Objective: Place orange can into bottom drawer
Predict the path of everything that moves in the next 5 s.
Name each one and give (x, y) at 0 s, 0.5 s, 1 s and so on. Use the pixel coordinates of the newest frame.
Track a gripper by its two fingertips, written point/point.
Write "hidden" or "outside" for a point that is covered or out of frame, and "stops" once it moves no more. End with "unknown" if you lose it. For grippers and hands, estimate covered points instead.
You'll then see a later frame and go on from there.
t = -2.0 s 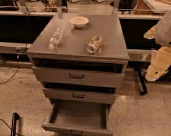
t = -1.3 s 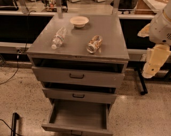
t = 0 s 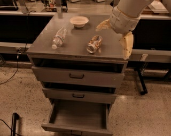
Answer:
orange can: (95, 44) (95, 44) (95, 44) (95, 44) (95, 44) (96, 45) (102, 46) (100, 46) (101, 52) (102, 59) (101, 63)
robot gripper: (96, 30)/(126, 59) (92, 31)/(125, 53) (88, 33)/(125, 47) (89, 35)/(123, 46) (89, 36)/(121, 44) (91, 40)/(117, 48) (95, 46)/(108, 52) (92, 46)/(105, 53) (93, 50)/(105, 60) (93, 56)/(104, 69) (93, 60)/(103, 74)

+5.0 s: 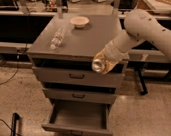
orange can: (101, 63) (99, 81) (98, 91) (96, 96) (93, 108) (92, 112) (92, 113) (93, 107) (96, 105) (94, 110) (94, 115)
robot gripper: (93, 60)/(103, 74) (94, 75)/(100, 91) (94, 85)/(98, 101) (92, 90)/(94, 105) (91, 102)/(89, 116) (90, 106)/(88, 120) (90, 108)/(87, 121) (91, 102)/(89, 113) (95, 99)/(91, 109) (93, 104)/(90, 115) (92, 110)/(90, 120)

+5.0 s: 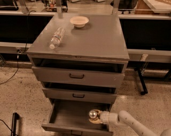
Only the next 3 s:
orange can: (94, 115) (93, 115) (92, 116) (94, 118) (100, 122) stops
robot gripper: (92, 110)/(90, 120) (92, 110)/(89, 120) (91, 110)/(88, 122) (90, 109)/(88, 124) (93, 105)/(89, 129) (94, 106)/(91, 131) (100, 108)/(97, 135)

